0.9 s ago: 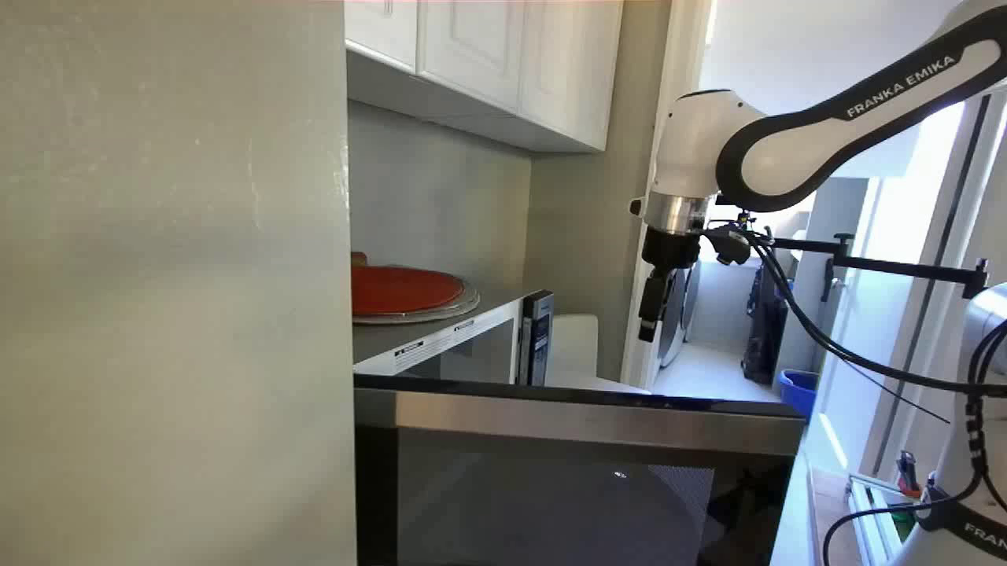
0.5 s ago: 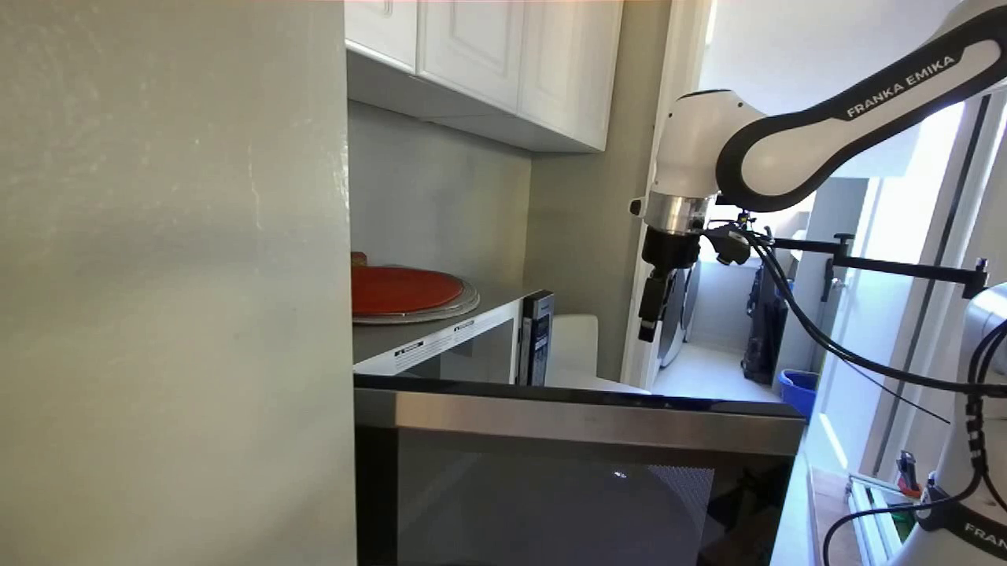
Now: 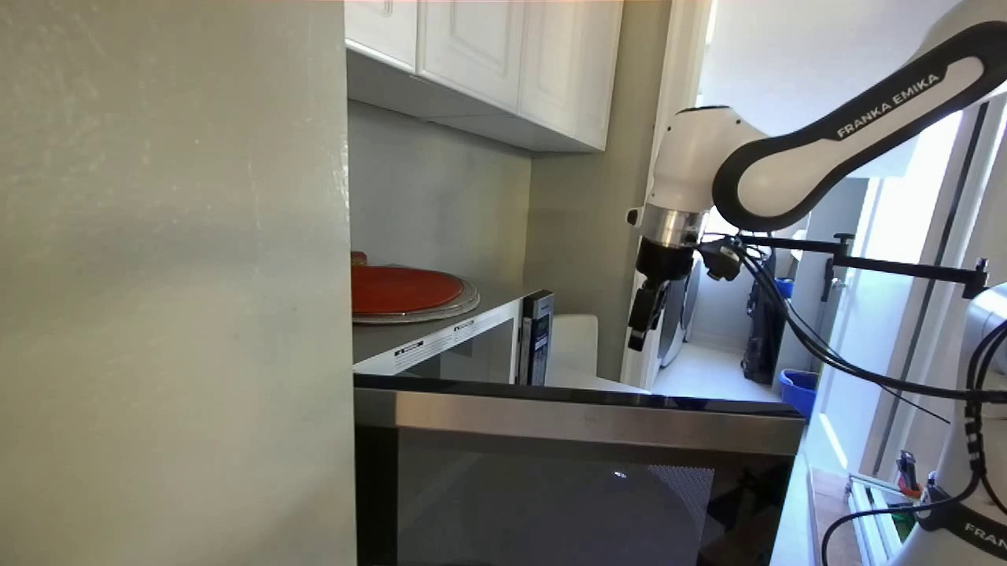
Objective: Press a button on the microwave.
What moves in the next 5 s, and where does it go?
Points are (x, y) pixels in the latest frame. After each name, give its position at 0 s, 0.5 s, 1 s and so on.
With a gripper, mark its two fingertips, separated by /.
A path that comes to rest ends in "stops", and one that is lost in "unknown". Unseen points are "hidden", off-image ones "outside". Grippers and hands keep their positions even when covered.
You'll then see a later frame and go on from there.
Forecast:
gripper: (648, 328)/(635, 348) (611, 374)/(597, 388) (588, 375)/(585, 378) (582, 377)/(582, 377) (568, 378)/(568, 378) (566, 402)/(566, 402) (550, 413)/(550, 413) (537, 408)/(536, 408) stops

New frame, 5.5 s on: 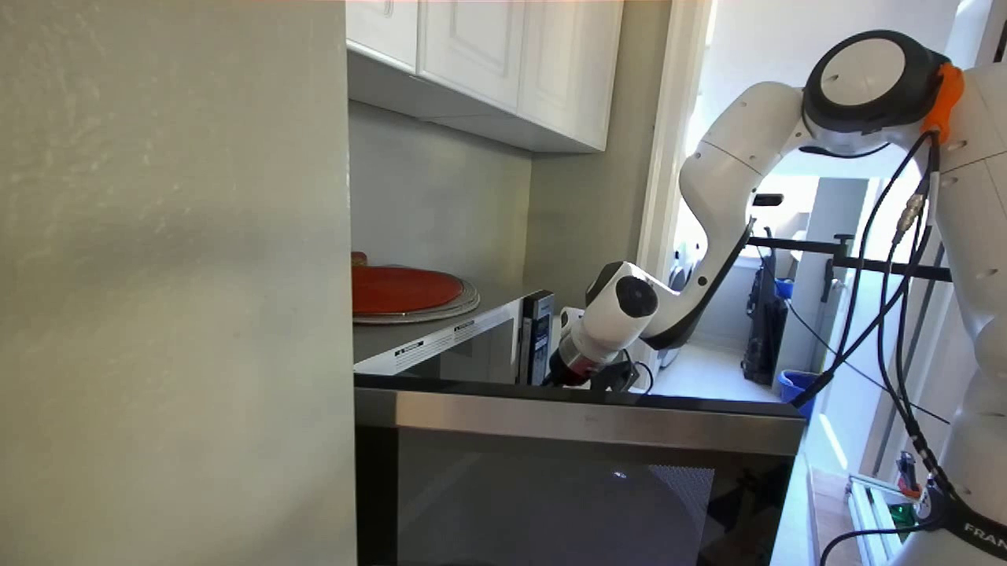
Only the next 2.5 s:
gripper: (538, 399)/(538, 399) (538, 401)/(538, 401) (555, 399)/(553, 400) (602, 381)/(596, 399) (621, 373)/(615, 402) (615, 390)/(609, 419)

